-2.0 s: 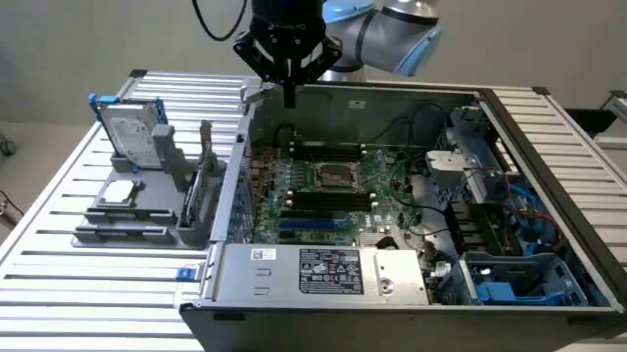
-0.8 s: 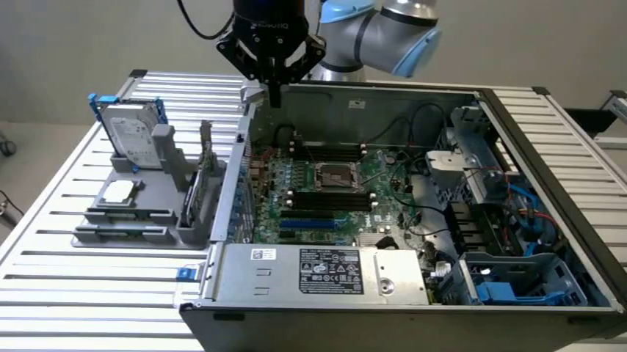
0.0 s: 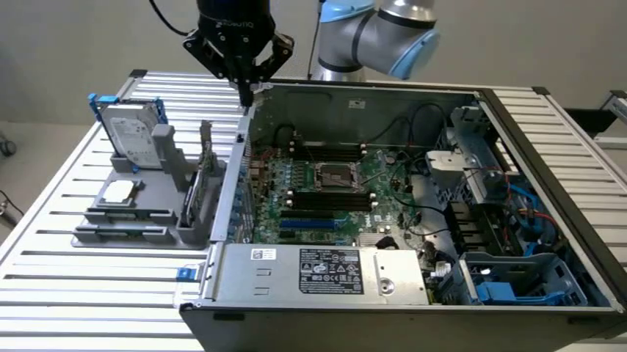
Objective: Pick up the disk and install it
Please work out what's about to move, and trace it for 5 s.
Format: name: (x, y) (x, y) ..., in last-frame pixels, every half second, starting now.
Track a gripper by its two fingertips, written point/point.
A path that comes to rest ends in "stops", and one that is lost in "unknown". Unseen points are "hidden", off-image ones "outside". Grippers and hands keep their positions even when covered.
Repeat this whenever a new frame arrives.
gripper: (252, 109)/(251, 109) (236, 109)/(235, 109) (220, 107)/(220, 107) (205, 103)/(205, 103) (191, 99)/(190, 99) (177, 95)/(176, 95) (163, 91)/(162, 91) (149, 87)/(149, 87) (136, 84)/(136, 84) (123, 80)/(123, 80) (111, 77)/(110, 77)

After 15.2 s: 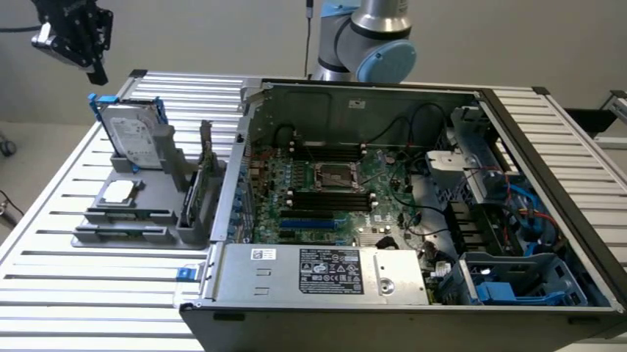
gripper: (103, 87)/(102, 88) (103, 89)/(103, 89) (104, 88)/(103, 88) (104, 86)/(103, 87) (106, 83)/(101, 90) (110, 82)/(99, 95) (113, 85)/(100, 101) (115, 90)/(103, 105) (117, 94)/(105, 110) (118, 99)/(107, 115) (116, 103)/(105, 119)

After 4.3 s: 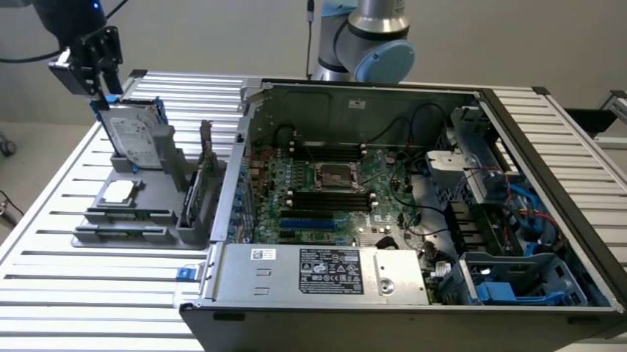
gripper: (118, 97)/(106, 113) (117, 101)/(106, 117) (116, 105)/(107, 121) (118, 108)/(109, 124) (121, 112)/(113, 128) (122, 115)/(113, 131) stops

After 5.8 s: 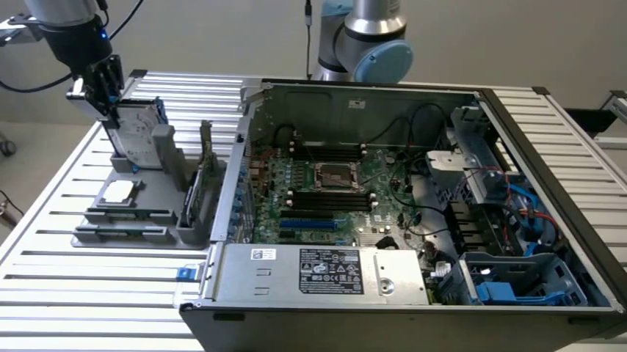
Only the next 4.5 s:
hard disk in blue caddy: (133, 132) (133, 133) (133, 133) (133, 133) (133, 133) (133, 132) (132, 130) (131, 125) (129, 119) (126, 110)
gripper: (122, 120)/(117, 131) (121, 121)/(116, 131) (121, 123)/(116, 131) (120, 124)/(116, 132) (120, 124)/(116, 132) (120, 124)/(116, 132) (120, 122)/(115, 130) (117, 117)/(112, 125) (113, 109)/(108, 117) (109, 101)/(104, 109)

